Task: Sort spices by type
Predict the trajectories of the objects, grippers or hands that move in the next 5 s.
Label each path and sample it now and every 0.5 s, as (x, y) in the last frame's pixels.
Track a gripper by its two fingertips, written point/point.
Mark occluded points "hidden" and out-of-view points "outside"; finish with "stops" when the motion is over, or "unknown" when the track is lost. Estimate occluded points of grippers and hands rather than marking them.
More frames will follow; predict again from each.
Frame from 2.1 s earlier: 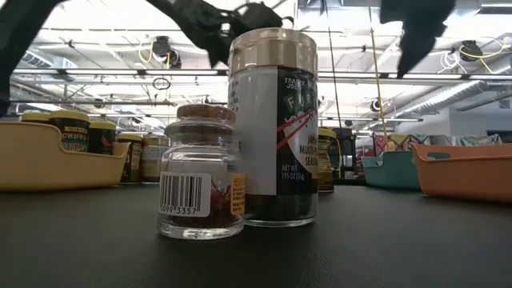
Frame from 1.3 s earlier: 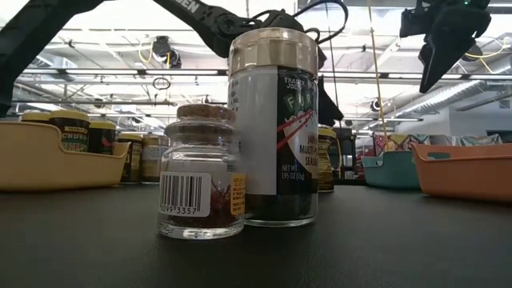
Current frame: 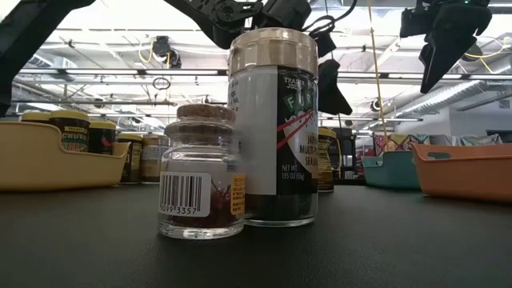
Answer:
yellow-lidded seasoning jar: (322, 160) (322, 160) (322, 160) (322, 160) (320, 160) (317, 160) (306, 131) (207, 38) (85, 33) (64, 65) (43, 97)
left gripper: (350, 114)/(314, 117) (351, 121)/(315, 122) (346, 127)/(312, 129) (341, 134)/(310, 135) (336, 140)/(307, 141) (331, 147)/(304, 147) (318, 117)/(292, 117) (218, 26)/(198, 22) (98, 8)/(104, 13) (78, 44)/(85, 44) (58, 80)/(65, 76)
right gripper: (421, 93)/(425, 91) (421, 93)/(425, 91) (420, 93)/(424, 91) (420, 93)/(424, 91) (419, 93)/(423, 91) (419, 92)/(423, 90) (419, 92)/(423, 90) (418, 92)/(422, 90) (406, 88)/(410, 87) stops

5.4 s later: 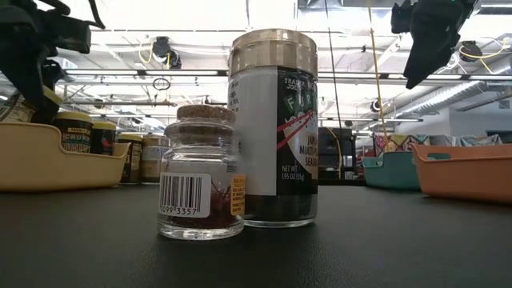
yellow-lidded seasoning jar: (26, 122) (25, 127) (22, 144) stops
yellow-lidded seasoning jar: (129, 158) (129, 158) (129, 158) (129, 158) (129, 158) (129, 158) (129, 158) (129, 158) (126, 148) (120, 123) (102, 78)
left gripper: (42, 109)/(50, 101) (43, 109)/(50, 103) (45, 106)/(50, 104) (78, 113)/(88, 112) (111, 120)/(126, 121) (125, 129)/(142, 132) (125, 138)/(144, 144) (125, 143)/(143, 149) (122, 134)/(138, 140) (112, 109)/(131, 114) (87, 57)/(112, 62)
right gripper: (406, 89)/(410, 88) (406, 89)/(410, 88) (406, 89)/(410, 88) (398, 85)/(402, 85) (390, 82)/(394, 81) (357, 57)/(360, 58) (321, 29)/(323, 33) (313, 24)/(314, 29) (314, 27)/(315, 32) stops

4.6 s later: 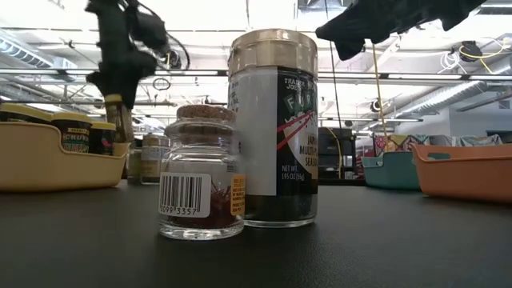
yellow-lidded seasoning jar: (119, 119) (97, 71) (63, 43) (29, 43) (2, 51) (13, 55) (18, 5) (24, 19) (32, 35) (44, 57) (55, 79)
left gripper: (110, 106)/(130, 110) (82, 50)/(108, 55) (53, 18)/(77, 20) (25, 19)/(45, 25) (4, 30)/(20, 40) (27, 37)/(43, 47) (22, 0)/(40, 11) (23, 0)/(43, 8) (29, 8)/(49, 14) (46, 33)/(63, 35) (62, 57)/(77, 57)
right gripper: (315, 31)/(317, 36) (315, 30)/(316, 35) (314, 30)/(316, 35) (313, 31)/(315, 36) (311, 32)/(313, 37) (308, 40)/(310, 44) (308, 48)/(310, 52) (309, 51)/(310, 56) stops

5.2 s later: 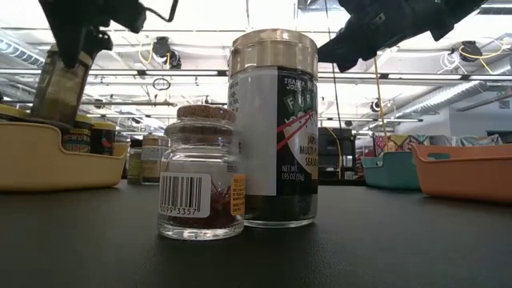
yellow-lidded seasoning jar: (61, 89) (51, 115) (61, 124) (57, 134) (42, 144) stops
left gripper: (70, 69)/(83, 67) (57, 98)/(75, 94) (66, 106)/(82, 102) (61, 117)/(77, 113) (46, 125)/(69, 125) (79, 74)/(95, 89) (126, 46)/(136, 61) (172, 18)/(177, 33) (212, 17)/(214, 35) (254, 41)/(252, 59) (273, 57)/(266, 76)
right gripper: (309, 54)/(310, 59) (309, 56)/(310, 61) (309, 57)/(310, 62) (309, 58)/(310, 62) (309, 58)/(310, 63) (309, 58)/(310, 62) (307, 51)/(309, 56) (306, 44)/(308, 49) (300, 36)/(302, 41) (300, 48)/(301, 53) (301, 61)/(302, 66)

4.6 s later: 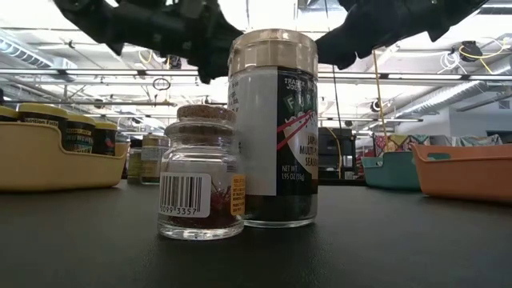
left gripper: (262, 46)/(260, 64) (276, 60)/(268, 78) (268, 92)/(255, 104) (263, 113)/(248, 121) (264, 117)/(250, 124) (269, 126)/(255, 132) (272, 102)/(259, 112) (275, 78)/(263, 92) (268, 106)/(254, 114) (258, 134)/(242, 138) (252, 145)/(236, 148)
right gripper: (300, 51)/(302, 56) (301, 63)/(302, 68) (301, 65)/(303, 70) (302, 66)/(303, 71) (302, 66)/(303, 71) (302, 66)/(303, 71) (302, 67)/(303, 72) (302, 67)/(303, 72) (303, 69)/(304, 74) (304, 75)/(306, 80) (304, 75)/(306, 80)

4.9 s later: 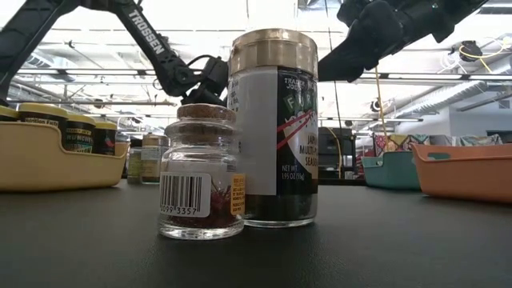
left gripper: (252, 144)/(236, 147) (252, 147)/(238, 150) (254, 146)/(238, 148) (262, 116)/(244, 122) (178, 108)/(196, 105) (167, 122)/(176, 122) (166, 127)/(170, 125) (159, 139)/(165, 134) (156, 146)/(163, 141) stops
right gripper: (304, 75)/(306, 80) (304, 74)/(306, 79) (304, 74)/(306, 79) (304, 74)/(306, 79) (310, 80)/(314, 87) (310, 81)/(314, 88) (310, 81)/(314, 88) (311, 81)/(315, 89) stops

